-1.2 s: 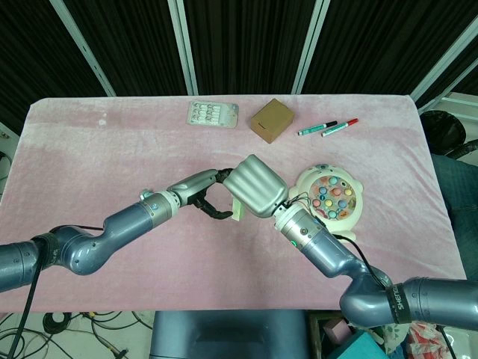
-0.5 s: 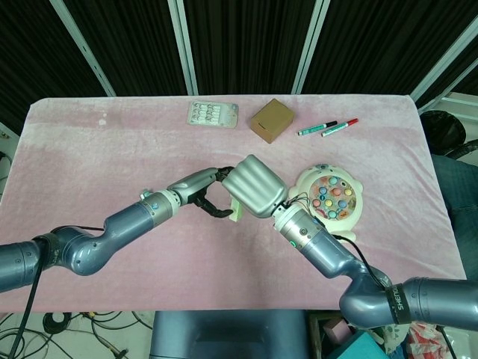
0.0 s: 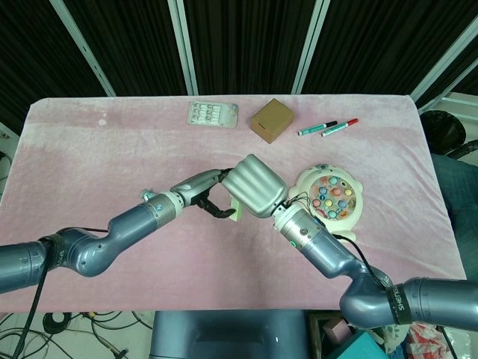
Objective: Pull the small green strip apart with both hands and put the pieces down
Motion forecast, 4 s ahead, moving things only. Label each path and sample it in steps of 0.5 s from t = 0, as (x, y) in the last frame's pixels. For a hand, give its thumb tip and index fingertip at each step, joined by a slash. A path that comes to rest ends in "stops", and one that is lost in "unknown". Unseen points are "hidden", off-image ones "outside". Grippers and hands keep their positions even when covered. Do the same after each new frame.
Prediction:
light green paper strip: (236, 208) (236, 205) (235, 204) (229, 204) (204, 205) (194, 211) (193, 224) (198, 227) (198, 230)
light green paper strip: (238, 207) (238, 205) hidden (252, 184) (278, 191) (283, 218) (282, 237) (287, 245) (289, 245)
left robot hand: (235, 211)/(239, 179) (236, 209)/(237, 186) (234, 210)/(234, 188) (226, 209)/(229, 191) (201, 211)/(205, 196) (189, 215)/(196, 200) (186, 227)/(197, 196) (187, 231)/(202, 196) (187, 235)/(208, 195)
right robot hand: (243, 201)/(238, 194) (243, 200)/(239, 194) (246, 197)/(241, 189) (259, 182)/(253, 176) (284, 190)/(279, 184) (286, 217)/(283, 211) (285, 237)/(282, 230) (291, 248)/(284, 236) (298, 251)/(277, 218)

